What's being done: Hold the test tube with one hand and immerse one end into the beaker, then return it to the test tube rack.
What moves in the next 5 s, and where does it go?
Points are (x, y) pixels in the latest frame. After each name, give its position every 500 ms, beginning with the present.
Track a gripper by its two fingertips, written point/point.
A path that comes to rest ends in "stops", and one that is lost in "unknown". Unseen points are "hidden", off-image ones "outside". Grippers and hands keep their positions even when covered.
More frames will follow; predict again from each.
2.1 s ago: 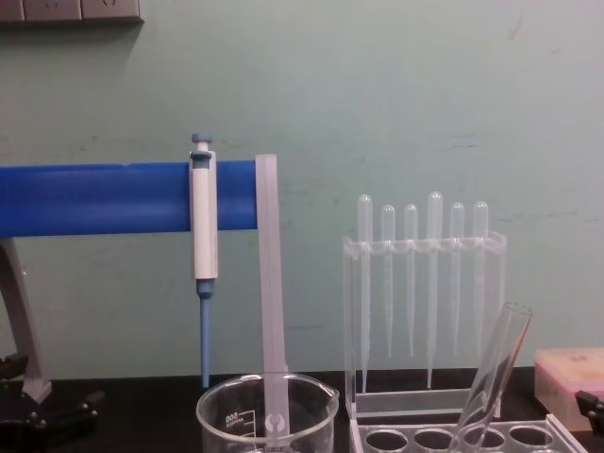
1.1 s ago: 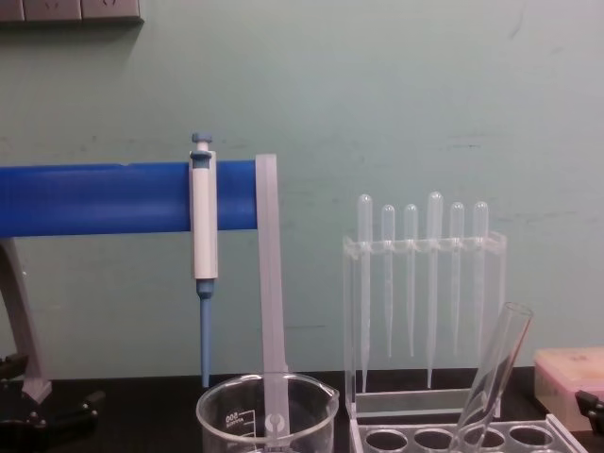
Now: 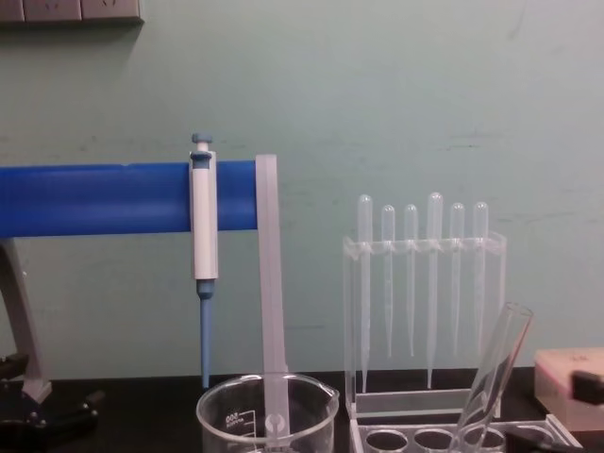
glass test tube: (483, 402) (483, 402) (482, 402) (479, 391) (477, 380) (466, 351) (451, 313) (446, 281) stops
robot's right gripper: (515, 443)/(576, 385) (449, 365)/(517, 353) (436, 351)/(493, 350) (449, 351)/(475, 351) (456, 328)/(473, 327) (430, 283)/(447, 278) (417, 239)/(432, 234) (410, 214)/(424, 210) stops

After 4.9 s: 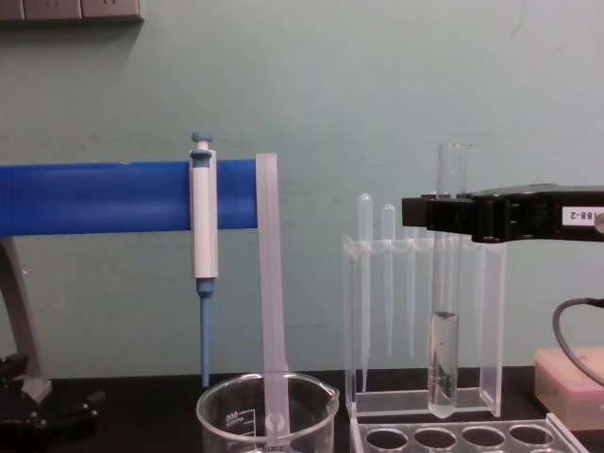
glass test tube: (447, 281) (447, 281) (447, 281) (435, 272) (370, 232) (283, 246) (256, 301) (254, 354) (260, 384) (262, 392) (262, 392)
robot's right gripper: (411, 214)/(425, 210) (411, 214)/(425, 210) (411, 214)/(425, 210) (407, 211)/(421, 207) (319, 163)/(333, 159) (234, 176)/(250, 173) (217, 240)/(233, 234) (218, 301)/(233, 293) (222, 341)/(238, 332) stops

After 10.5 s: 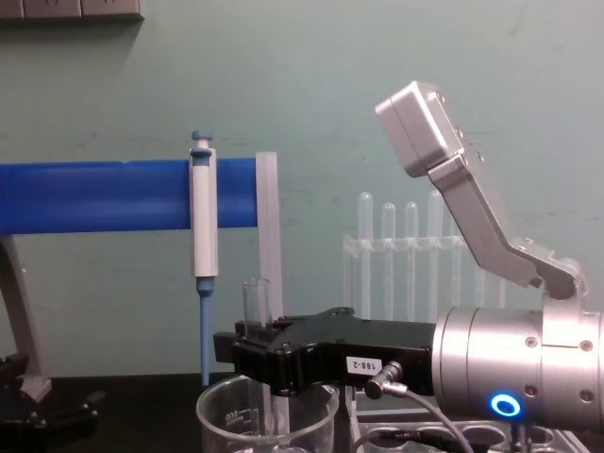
glass test tube: (262, 392) (262, 392) (262, 392) (283, 327) (305, 262) (326, 197) (405, 271) (430, 309) (442, 335) (443, 366) (434, 393)
robot's right gripper: (225, 345)/(241, 336) (225, 345)/(241, 336) (225, 345)/(241, 336) (225, 344)/(241, 334) (210, 246)/(226, 237) (290, 135)/(306, 128) (381, 212)/(395, 205) (391, 248)/(405, 241) (402, 274)/(416, 266) (403, 310)/(417, 302) (395, 346)/(411, 336)

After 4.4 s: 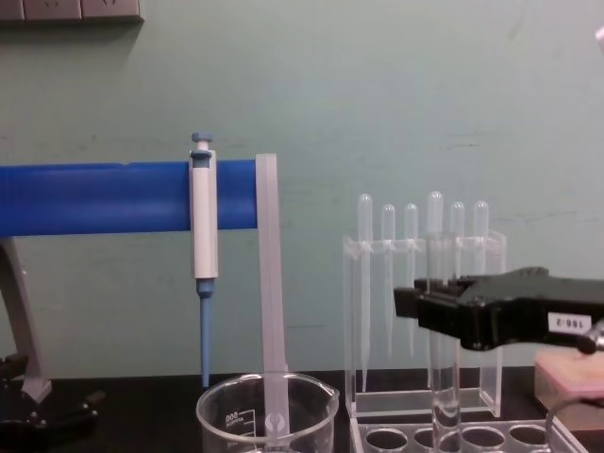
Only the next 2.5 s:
glass test tube: (444, 360) (436, 390) (428, 404) stops
robot's right gripper: (405, 303)/(419, 295) (397, 342)/(412, 334) (379, 309)/(417, 289) (508, 224)/(590, 201) (595, 372)/outside (591, 366)/outside

